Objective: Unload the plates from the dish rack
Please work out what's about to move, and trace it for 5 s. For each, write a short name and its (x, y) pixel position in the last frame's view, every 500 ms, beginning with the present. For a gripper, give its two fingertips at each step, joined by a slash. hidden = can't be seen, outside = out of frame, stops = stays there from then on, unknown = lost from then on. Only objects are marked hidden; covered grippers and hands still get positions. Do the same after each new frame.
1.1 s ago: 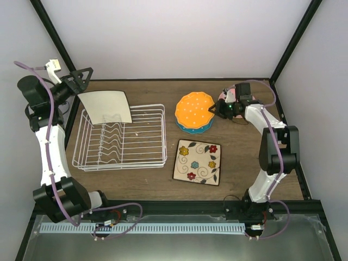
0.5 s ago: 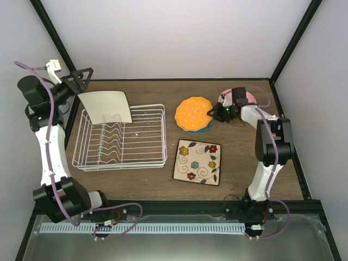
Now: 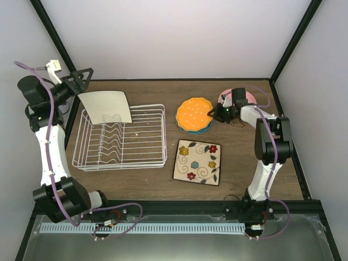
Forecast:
white square plate: (107, 107) (107, 107) (107, 107) (107, 107) (107, 107) (107, 107) (106, 107) (105, 108) (105, 108) (110, 97) (137, 86)
robot's right gripper: (208, 114)/(210, 115) (206, 113)/(212, 117) (206, 114)/(214, 117) (206, 99)/(214, 100) (150, 77)/(157, 72) (128, 96)/(133, 86) (118, 107)/(121, 100) (119, 101)/(119, 100) (119, 99)/(119, 98) (122, 87)/(123, 86) (150, 77)/(151, 77)

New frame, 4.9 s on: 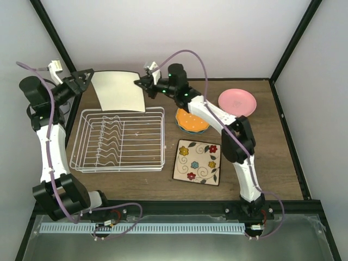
white square plate: (119, 91) (187, 71) (202, 129) (201, 142) (201, 155) (199, 156) (201, 159) stops
robot's left gripper: (85, 75)/(93, 70) (80, 65)/(88, 61) (81, 67)/(89, 63) (83, 70)/(91, 66) (84, 71)/(92, 67) (84, 72)/(93, 68) (85, 74)/(93, 70) (86, 75)/(94, 71) (86, 76)/(94, 72) (87, 76)/(95, 73) (86, 78)/(95, 74)
robot's right gripper: (136, 81)/(136, 80) (207, 64)/(207, 64) (223, 119)/(224, 119) (221, 139)/(221, 140) (220, 144)/(220, 144) (217, 146)/(218, 146) (217, 149)/(221, 151) (216, 150)/(222, 153) (214, 150)/(221, 154) (216, 134)/(230, 141) (223, 115)/(238, 123)

